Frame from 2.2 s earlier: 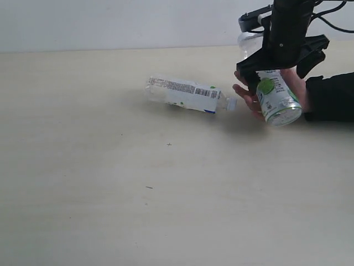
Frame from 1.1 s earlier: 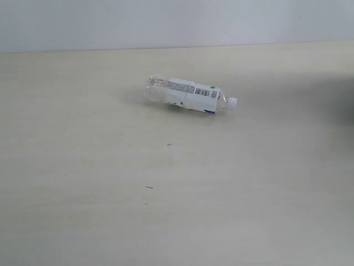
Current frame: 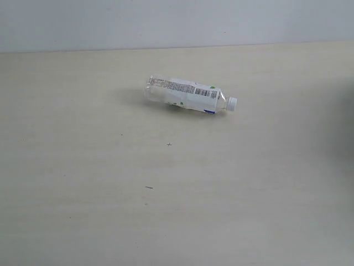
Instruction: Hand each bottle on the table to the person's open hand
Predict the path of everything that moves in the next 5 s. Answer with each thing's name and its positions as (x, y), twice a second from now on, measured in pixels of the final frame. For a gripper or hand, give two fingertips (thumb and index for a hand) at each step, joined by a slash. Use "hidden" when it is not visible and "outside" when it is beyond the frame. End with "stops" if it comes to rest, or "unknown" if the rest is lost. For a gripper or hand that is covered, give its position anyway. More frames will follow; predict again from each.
person's hand: outside outside outside (282, 63)/(246, 94) (279, 62)/(242, 95) (276, 61)/(237, 96) (274, 61)/(235, 97) (273, 61)/(236, 98) stops
robot's right gripper: outside outside outside outside outside outside (238, 49)/(247, 44) (173, 83)/(186, 58) (187, 99)/(194, 69) (189, 109)/(192, 75) (186, 110)/(190, 78)

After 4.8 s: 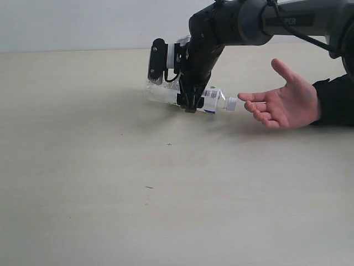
clear bottle with white and blue label: (189, 95) (189, 95) (189, 95) (195, 73) (201, 51) (241, 63) (292, 93) (293, 104) (288, 100) (282, 90) (280, 86)
person's hand: (274, 60)/(238, 96) (274, 60)/(238, 95) (274, 59)/(238, 94) (274, 59)/(238, 93) (273, 59)/(237, 93) (274, 59)/(237, 92) (274, 59)/(237, 89) (273, 59)/(237, 83) (274, 58)/(238, 75) (277, 57)/(242, 75) (278, 55)/(244, 71)
robot's right gripper: (186, 107)/(190, 74) (185, 110)/(190, 79) (185, 110)/(191, 79) (185, 106)/(191, 82) (175, 64)/(193, 41) (212, 46)/(243, 28) (266, 92)/(301, 78) (277, 104)/(310, 92) (271, 104)/(301, 91) (265, 91)/(294, 77) (263, 91)/(295, 77)

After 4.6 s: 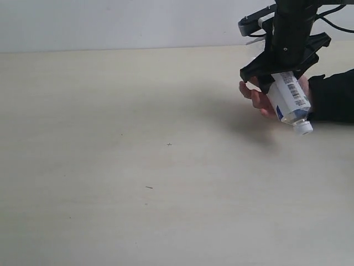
clear bottle with white and blue label: (281, 88) (279, 86) (275, 82) (272, 59) hidden hidden hidden hidden hidden hidden hidden
person's hand: (278, 57)/(243, 75) (279, 55)/(244, 70) (278, 55)/(243, 67) (277, 40)/(238, 61) outside outside outside outside outside outside outside
robot's right gripper: (264, 91)/(294, 78) (260, 93)/(299, 76) (267, 75)/(313, 56) (345, 54)/(345, 54) outside outside outside outside outside stops

